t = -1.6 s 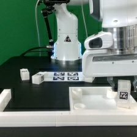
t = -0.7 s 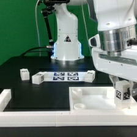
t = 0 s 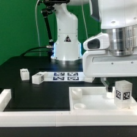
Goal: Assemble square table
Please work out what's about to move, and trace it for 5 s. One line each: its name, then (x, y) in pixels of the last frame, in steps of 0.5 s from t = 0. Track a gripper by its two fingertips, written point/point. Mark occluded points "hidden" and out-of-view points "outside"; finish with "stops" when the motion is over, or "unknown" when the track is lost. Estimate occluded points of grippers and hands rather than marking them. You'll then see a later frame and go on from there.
gripper: (112, 92)/outside (115, 95)/(136, 90) (119, 94)/(130, 92) (116, 93)/(127, 94) (115, 92)/(125, 95) (118, 90)/(122, 95) (121, 90)/(121, 94) (118, 88)/(131, 96) (113, 89)/outside (117, 91)/(134, 92) (119, 91)/(129, 93)

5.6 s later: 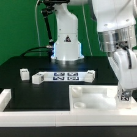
gripper: (124, 91)/(127, 95) (126, 91)/(125, 95) (125, 86)/(125, 96) (123, 75)/(123, 84) (122, 75)/(123, 83) (106, 68)/(115, 73) (103, 69)/(118, 73) (86, 72)/(104, 74) (86, 73)/(104, 74) (80, 69)/(97, 71) (82, 72)/(98, 74)

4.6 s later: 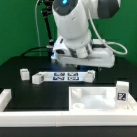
white table leg: (90, 76) (90, 76) (90, 76) (90, 76) (89, 70) (88, 64) (87, 59) (87, 56) (85, 53) (84, 54) (83, 65)
gripper: (80, 69)/(97, 70) (84, 73)/(101, 75) (84, 73)/(100, 75) (83, 74)/(98, 76) (87, 75)/(93, 76) (87, 75)/(93, 76) (83, 54)/(90, 54) (83, 55)/(91, 55) (77, 48)/(87, 47) (80, 50)/(89, 49) (82, 63)/(93, 62)

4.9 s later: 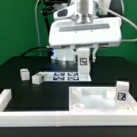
white table leg: (84, 63) (80, 70) (77, 76) (77, 83) (79, 89) (79, 90) (79, 94) (80, 94) stops
gripper: (80, 62)/(91, 62) (81, 64)/(92, 64) (72, 73)/(83, 73) (70, 81)/(81, 81) (74, 86)/(85, 86) (74, 86)/(85, 86) (73, 91)/(84, 91) (72, 91)/(86, 92) (66, 92)/(92, 92) (66, 92)/(92, 92) (65, 88)/(91, 87)

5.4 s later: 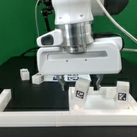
white table leg: (81, 94) (79, 94) (79, 94) (82, 93) (84, 93) (85, 92) (84, 92) (82, 92) (80, 93) (78, 93) (78, 93)
gripper: (68, 90)/(93, 90) (73, 91)/(88, 92) (74, 91)/(82, 93) (83, 90)/(85, 93) (83, 90)/(87, 96) (76, 90)/(95, 94) (70, 92)/(95, 92) (75, 92)/(85, 93) (76, 93)/(82, 96) (76, 93)/(78, 97) (70, 89)/(88, 92)

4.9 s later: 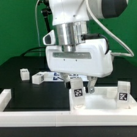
gripper: (71, 89)/(87, 92) (64, 89)/(88, 89) (69, 90)/(82, 90) (68, 92)/(76, 93) (68, 92)/(76, 93) (68, 92)/(75, 94) (74, 90)/(73, 94) (76, 88)/(80, 94) (69, 89)/(87, 92) (69, 90)/(89, 91) (72, 90)/(80, 92)

